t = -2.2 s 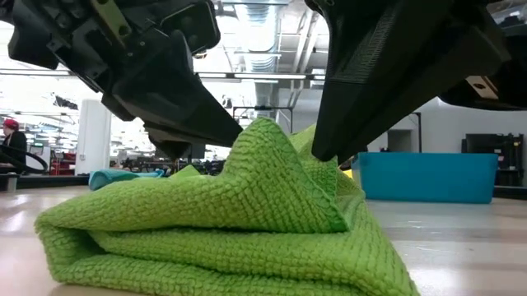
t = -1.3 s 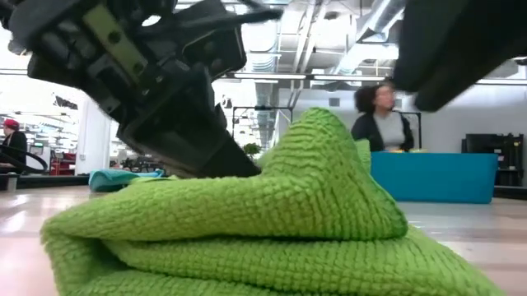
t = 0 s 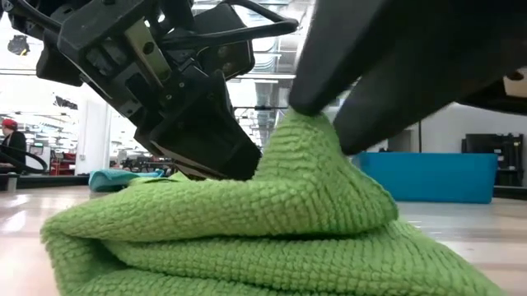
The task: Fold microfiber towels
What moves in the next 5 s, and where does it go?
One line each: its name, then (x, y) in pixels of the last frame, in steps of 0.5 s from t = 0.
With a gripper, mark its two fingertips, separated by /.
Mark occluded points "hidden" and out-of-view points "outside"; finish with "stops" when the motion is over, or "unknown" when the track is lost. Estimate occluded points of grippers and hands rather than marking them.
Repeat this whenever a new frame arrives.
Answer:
green microfiber towel: (263, 228) (305, 215) (320, 227) (321, 230) (341, 228) (362, 226) (371, 225) (386, 223) (397, 226) (402, 236) (417, 236)
robot's left gripper: (281, 189)/(281, 189) (281, 189)/(281, 189) (287, 180)/(287, 180) (289, 129)/(289, 129) (260, 144)/(260, 144) (275, 116)/(275, 116) (308, 186)/(308, 186) (310, 208)/(310, 208) (309, 209)/(309, 209) (334, 111)/(334, 111) (373, 203)/(373, 203)
robot's right gripper: (317, 105)/(351, 141) outside outside (307, 79)/(327, 93) (343, 179)/(357, 177) (349, 97)/(363, 101) (367, 180)/(383, 183) (375, 127)/(389, 134) (394, 238)/(406, 244) (410, 253)/(418, 253) (431, 238)/(434, 240)

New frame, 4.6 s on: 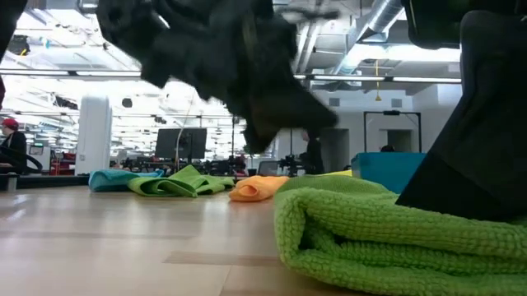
green microfiber towel: (403, 238) (420, 235) (420, 232) (425, 232) (423, 227) (408, 191) (387, 138) (366, 84) (372, 108) (378, 124) (383, 135)
robot's left gripper: (337, 133)/(337, 133) (375, 209)/(375, 209) (372, 213)/(372, 213) (371, 215)/(371, 215) (371, 213)/(371, 213) (362, 167)/(362, 167) (284, 8)/(284, 8) outside (222, 17)/(222, 17) (214, 33)/(214, 33) (214, 34)/(214, 34)
robot's right gripper: (410, 254)/(418, 254) (439, 161)/(436, 172) (449, 73)/(415, 91) outside/(433, 166) outside/(503, 273) outside outside (383, 33)/(383, 34) (388, 61)/(388, 61) (389, 83)/(389, 82) (388, 83)/(387, 83)

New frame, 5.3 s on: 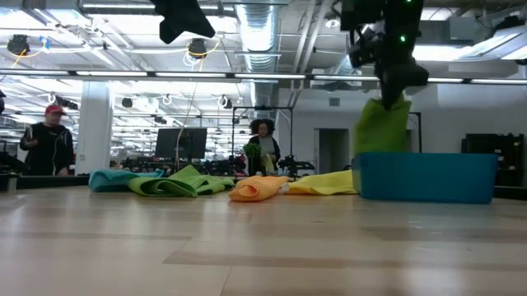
green microfiber towel: (384, 144) (389, 151) (394, 159) (398, 164) (399, 174) (400, 179) (400, 182) stops
robot's left gripper: (213, 34)/(213, 34) (211, 36)/(211, 36) (211, 36)/(211, 36) (211, 36)/(211, 36) (211, 36)/(211, 36) (210, 37)/(210, 37) (208, 39)/(208, 39) (206, 41)/(206, 41) (207, 40)/(207, 40) (205, 42)/(205, 42) (204, 43)/(204, 43)
robot's right gripper: (390, 106)/(389, 105) (392, 116)/(391, 115) (401, 129)/(400, 128) (403, 140)/(401, 138) (409, 144)/(405, 142) (398, 130)/(399, 132) (399, 173)/(399, 173) (389, 156)/(390, 156) (384, 151)/(385, 151) (387, 188)/(388, 187) (384, 165)/(386, 165)

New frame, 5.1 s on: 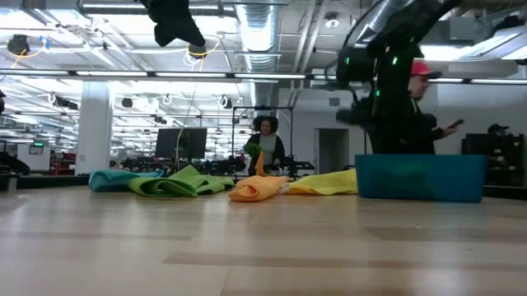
orange microfiber towel: (257, 188) (257, 188) (257, 188) (257, 188) (256, 188) (254, 187) (250, 120) (248, 113) (251, 119) (251, 127) (251, 132)
robot's left gripper: (203, 43)/(203, 43) (204, 43)/(204, 43) (215, 45)/(215, 39) (239, 137)/(230, 131) (259, 192)/(250, 197) (243, 193)/(243, 193) outside outside outside (267, 9)/(267, 9) (266, 17)/(266, 16)
robot's right gripper: (378, 158)/(380, 159) (400, 182)/(402, 182) (379, 143)/(387, 143) (380, 134)/(390, 135) (398, 150)/(408, 149) (406, 143)/(415, 143) (355, 89)/(362, 98) (293, 36)/(300, 46) (293, 50)/(300, 57) (285, 86)/(296, 93) (256, 127)/(274, 130)

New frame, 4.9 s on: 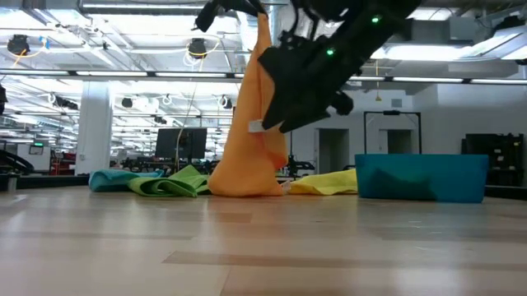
orange microfiber towel: (251, 132) (252, 128) (257, 114) (265, 96) (265, 95) (271, 85) (251, 87) (237, 103) (259, 146) (251, 170) (251, 173)
robot's left gripper: (266, 16)/(266, 16) (266, 17)/(266, 17) outside outside (186, 0)/(186, 0) (199, 4)/(199, 4) (137, 13)/(137, 13) outside (137, 83)/(137, 83) (178, 113)/(178, 113) (194, 116)/(194, 116)
robot's right gripper: (263, 127)/(281, 130) (264, 137)/(274, 137) (298, 45)/(298, 45) outside outside outside outside outside (388, 74)/(388, 74) (377, 130)/(378, 130) (386, 152)/(386, 152)

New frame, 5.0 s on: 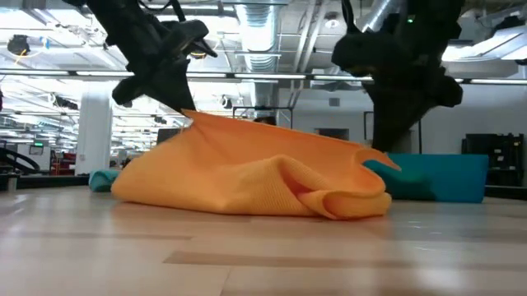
orange microfiber towel: (251, 173) (268, 188) (272, 192) (276, 192) (282, 192) (282, 192) (282, 191) (282, 191) (289, 190) (320, 189) (329, 201)
robot's left gripper: (194, 116)/(194, 116) (186, 134)/(196, 126) (155, 134)/(151, 130) (159, 200)/(148, 210) (161, 209)/(154, 216) (162, 209)/(157, 215) (165, 208)/(160, 213) (166, 208)/(162, 212) (169, 206)/(166, 210) (159, 211)/(154, 216) (123, 212)/(106, 209)
robot's right gripper: (386, 152)/(386, 152) (389, 155)/(394, 156) (386, 156)/(397, 156) (360, 53)/(356, 85) (376, 166)/(365, 170) (383, 188)/(374, 186) (357, 187)/(354, 183) (354, 197)/(354, 194) (359, 193)/(359, 193) (508, 152)/(508, 152) outside

